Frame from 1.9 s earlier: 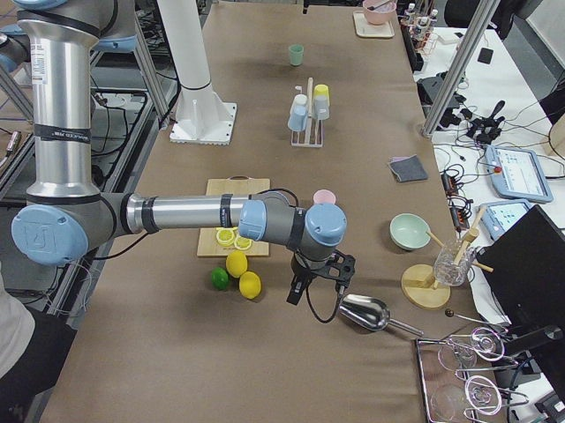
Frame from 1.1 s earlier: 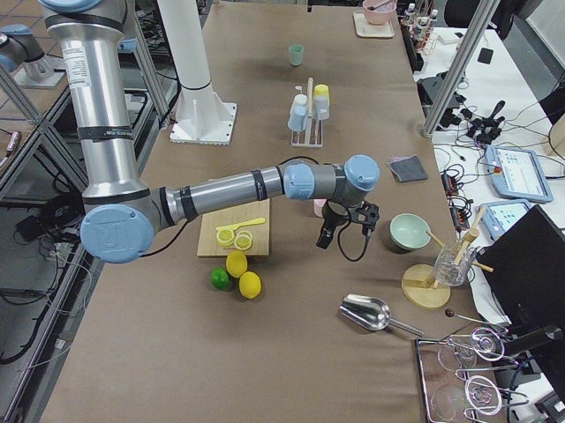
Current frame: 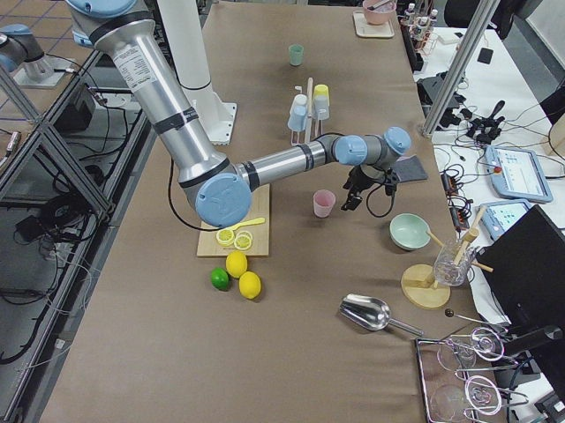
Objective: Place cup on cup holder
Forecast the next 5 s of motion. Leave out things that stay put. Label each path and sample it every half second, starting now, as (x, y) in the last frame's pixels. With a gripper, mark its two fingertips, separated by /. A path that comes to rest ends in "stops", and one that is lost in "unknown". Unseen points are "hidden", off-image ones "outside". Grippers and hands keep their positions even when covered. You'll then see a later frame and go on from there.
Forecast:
green cup: (296, 55) (296, 55) (296, 55) (296, 55) (296, 55) (296, 55) (296, 55) (295, 54) (294, 53) (299, 51) (313, 48)
right gripper: (346, 209)/(345, 188) (351, 212)/(349, 190) (348, 210)/(345, 188) (343, 207)/(341, 186) (339, 206)/(336, 185) (335, 210)/(333, 188) (331, 213)/(330, 191) (328, 215)/(328, 193) (326, 215)/(325, 194) stops
left gripper: outside outside outside outside (323, 41)/(322, 29) (313, 49)/(312, 37) (303, 58)/(302, 46) (297, 60)/(297, 49) (292, 61)/(293, 50) (297, 60)/(297, 49) (313, 57)/(313, 46)

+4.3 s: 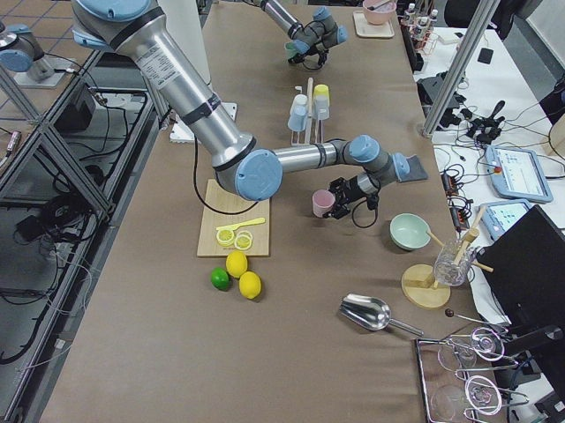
pink cup: (323, 203) (324, 203) (332, 196) (357, 171) (356, 157) (356, 143) (356, 132) (356, 128) (348, 120) (342, 111) (336, 102)
green cup: (293, 52) (307, 49) (325, 44) (349, 34) (357, 24) (366, 14) (367, 11) (350, 28) (332, 51) (319, 64) (308, 72)
right gripper: (324, 216)/(324, 195) (324, 214)/(324, 196) (333, 206)/(332, 189) (358, 182)/(358, 162) (355, 164)/(358, 150) (351, 145)/(358, 137) (348, 132)/(360, 129) (347, 132)/(364, 128) (339, 125)/(357, 120) (333, 117)/(351, 111) (327, 108)/(345, 101)
left gripper: (290, 62)/(290, 50) (306, 59)/(306, 47) (326, 53)/(326, 42) (354, 42)/(352, 31) (363, 29)/(359, 20) (372, 16)/(367, 9) (373, 11)/(367, 4) (355, 25)/(350, 17) (336, 49)/(332, 40) (323, 62)/(320, 53) (313, 70)/(309, 61)

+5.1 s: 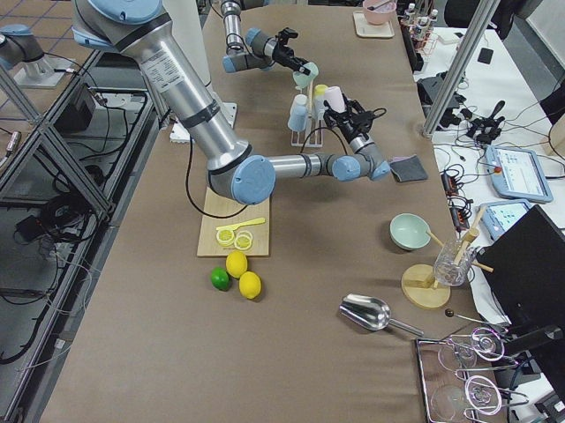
pink cup: (335, 100) (331, 97) (327, 93) (324, 93) (322, 93) (322, 93) (322, 93) (322, 104) (321, 114) stops
green cup: (305, 75) (305, 77) (305, 80) (301, 86) (298, 93) stops
right gripper: (326, 105)/(343, 99) (322, 102)/(340, 96) (319, 99)/(336, 93) (316, 98)/(333, 92) (313, 98)/(331, 92) (313, 98)/(331, 92) (313, 98)/(331, 92) (316, 97)/(335, 91) (319, 96)/(340, 90) (325, 108)/(340, 101) (334, 124)/(339, 116)
left gripper: (310, 72)/(306, 63) (309, 75)/(306, 66) (309, 78)/(306, 68) (309, 79)/(311, 71) (310, 76)/(318, 71) (321, 64)/(330, 59) (350, 40)/(357, 33) (350, 29)/(357, 21) (350, 18)/(358, 10) (339, 16)/(345, 8) (323, 18)/(327, 9)

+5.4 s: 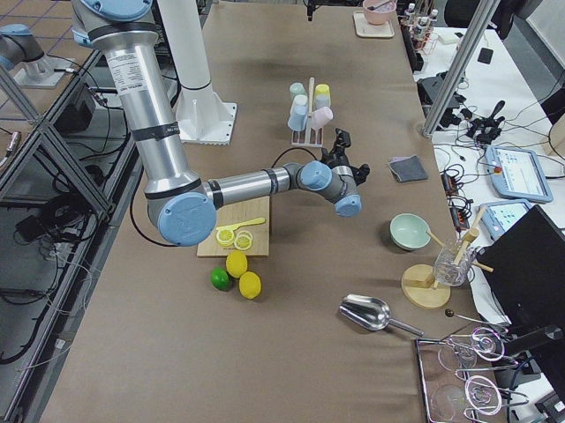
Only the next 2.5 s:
right gripper: (341, 138)/(338, 130) (315, 174)/(313, 164) (289, 209)/(288, 199) (294, 245)/(296, 228) (298, 282)/(301, 259) (295, 297)/(298, 272)

